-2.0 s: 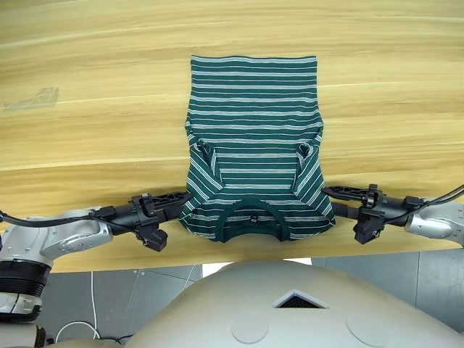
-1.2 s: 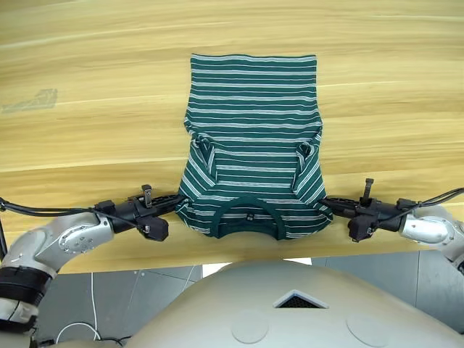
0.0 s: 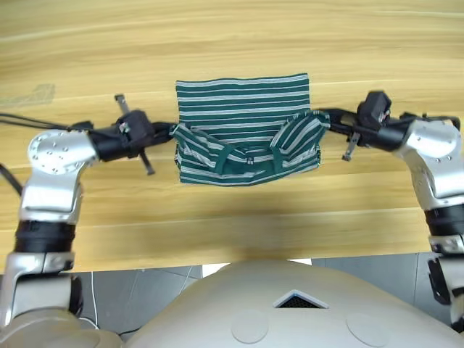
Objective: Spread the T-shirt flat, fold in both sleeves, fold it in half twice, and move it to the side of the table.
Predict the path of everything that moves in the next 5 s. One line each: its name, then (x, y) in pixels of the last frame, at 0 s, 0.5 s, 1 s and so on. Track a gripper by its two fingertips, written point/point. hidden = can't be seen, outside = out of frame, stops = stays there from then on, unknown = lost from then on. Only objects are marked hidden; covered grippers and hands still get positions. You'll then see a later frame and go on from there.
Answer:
green striped T-shirt: (246, 130) (247, 110) (246, 107) (246, 107) (270, 104) (263, 166) (250, 177) (245, 164) (247, 157) stops
left gripper: (178, 127)/(178, 131) (169, 67)/(171, 71) (106, 61)/(137, 65) (90, 36)/(133, 43) (71, 0)/(133, 0) (100, 0)/(155, 14) (141, 22)/(190, 41) (164, 49)/(207, 67) (168, 70)/(207, 87) (173, 87)/(210, 103) (180, 96)/(215, 113)
right gripper: (312, 112)/(311, 118) (312, 54)/(309, 59) (340, 25)/(315, 43) (328, 45)/(295, 84) (313, 48)/(297, 94) (277, 151)/(284, 193) (248, 174)/(260, 215) (242, 149)/(247, 194) (248, 128)/(248, 177) (256, 106)/(245, 156) (266, 106)/(250, 151)

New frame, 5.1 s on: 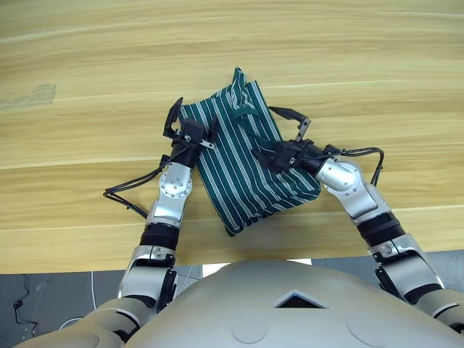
green striped T-shirt: (248, 155) (248, 155) (248, 155) (249, 155) (250, 153) (252, 151) (256, 144) (261, 138) (264, 133) stops
left gripper: (182, 97)/(216, 115) (182, 99)/(216, 116) (182, 98)/(216, 116) (181, 91)/(216, 109) (177, 73)/(213, 93) (173, 57)/(210, 78) (167, 48)/(208, 68) (161, 39)/(205, 59) (164, 51)/(205, 71) (206, 144)/(213, 170) (228, 183)/(225, 209)
right gripper: (268, 107)/(251, 150) (303, 50)/(265, 98) (271, 76)/(243, 123) (274, 86)/(249, 126) (320, 45)/(277, 86) (354, 12)/(298, 53) (342, 12)/(292, 55) (329, 13)/(285, 57) (324, 29)/(289, 71) (346, 104)/(336, 135) (335, 146)/(333, 170)

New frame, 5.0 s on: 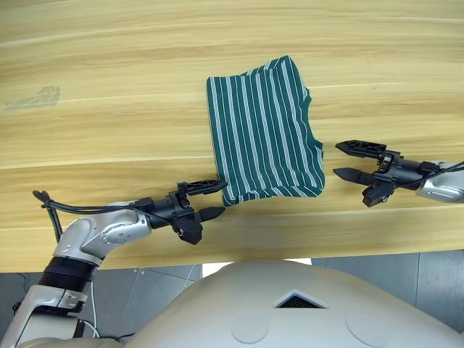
green striped T-shirt: (264, 133) (264, 133) (264, 133) (264, 133) (262, 132) (261, 131) (259, 137) (257, 161) (260, 146) (257, 137) (254, 136)
left gripper: (228, 183)/(225, 209) (223, 169)/(220, 194) (227, 173)/(223, 195) (230, 180)/(228, 196) (224, 178)/(222, 190) (217, 177)/(216, 184) (209, 184)/(208, 188) (194, 204)/(194, 209) (201, 151)/(201, 155) (199, 121)/(201, 127) (116, 62)/(135, 70)
right gripper: (335, 146)/(333, 170) (314, 151)/(313, 179) (304, 158)/(307, 184) (301, 168)/(306, 188) (301, 170)/(305, 185) (302, 172)/(304, 182) (305, 177)/(306, 184) (313, 179)/(314, 186) (301, 122)/(302, 130) (294, 90)/(292, 100) (279, 82)/(273, 100)

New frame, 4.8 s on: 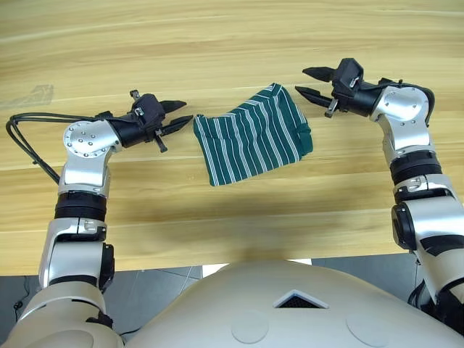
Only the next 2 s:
green striped T-shirt: (254, 136) (254, 136) (268, 128) (346, 124) (423, 120)
left gripper: (187, 103)/(194, 116) (10, 0)/(48, 0) (58, 0)/(93, 0) (87, 16)/(118, 17) (115, 32)/(144, 35)
right gripper: (302, 70)/(294, 87) (245, 99)/(242, 119) (256, 100)/(253, 117) outside outside

